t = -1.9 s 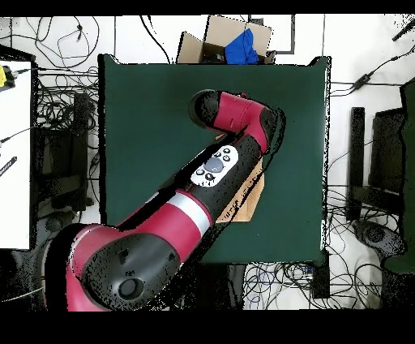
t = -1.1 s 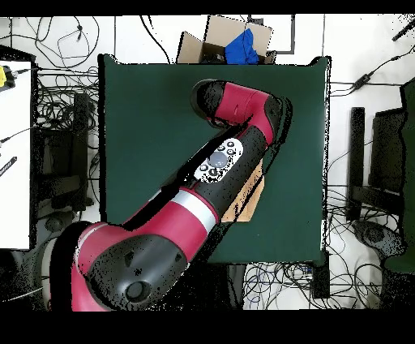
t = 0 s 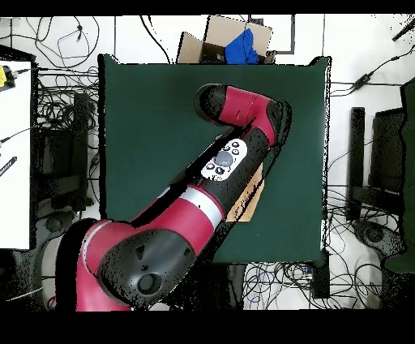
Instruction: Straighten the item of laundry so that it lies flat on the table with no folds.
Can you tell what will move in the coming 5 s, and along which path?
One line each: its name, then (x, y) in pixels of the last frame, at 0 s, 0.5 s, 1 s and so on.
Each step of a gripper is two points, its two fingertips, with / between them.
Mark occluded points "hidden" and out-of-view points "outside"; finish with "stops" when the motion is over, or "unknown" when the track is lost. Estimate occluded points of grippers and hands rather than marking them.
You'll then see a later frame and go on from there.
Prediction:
gripper: (257, 107)/(263, 117) (255, 110)/(261, 120) (256, 117)/(261, 127) (248, 125)/(254, 135) (244, 123)/(250, 133) (244, 122)/(250, 131) (247, 122)/(252, 132) (254, 126)/(260, 135) (259, 128)/(265, 137) stops

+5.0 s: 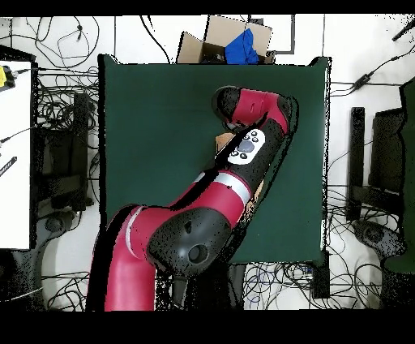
gripper: (261, 125)/(267, 134) (260, 126)/(266, 135) (255, 124)/(261, 133) (254, 124)/(260, 133) (255, 125)/(260, 134) (256, 126)/(262, 136) (256, 127)/(262, 136) (256, 127)/(262, 136) (254, 126)/(259, 134) (255, 130)/(255, 130) (255, 130)/(255, 130)

